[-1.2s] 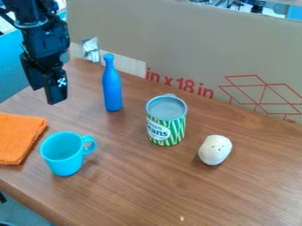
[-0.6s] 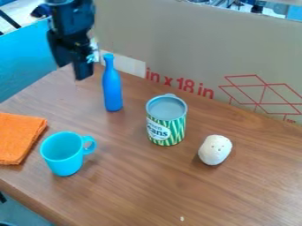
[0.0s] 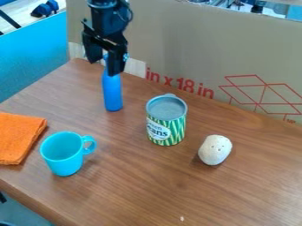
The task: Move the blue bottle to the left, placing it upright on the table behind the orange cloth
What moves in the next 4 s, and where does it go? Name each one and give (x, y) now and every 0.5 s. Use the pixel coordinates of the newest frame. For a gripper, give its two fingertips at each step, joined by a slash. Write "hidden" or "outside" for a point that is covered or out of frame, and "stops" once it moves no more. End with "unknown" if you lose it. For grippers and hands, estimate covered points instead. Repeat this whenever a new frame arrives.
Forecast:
blue bottle: (112, 84) (112, 84) (112, 78) (100, 71) (81, 69) (62, 68) (51, 67) stops
black robot gripper: (95, 61)/(116, 74) (103, 70)/(119, 79) (105, 66)/(116, 72) (90, 59)/(103, 64) (68, 58)/(85, 63) (46, 56)/(67, 61) (32, 56)/(55, 61) (16, 29)/(43, 38) (49, 42)/(70, 54)

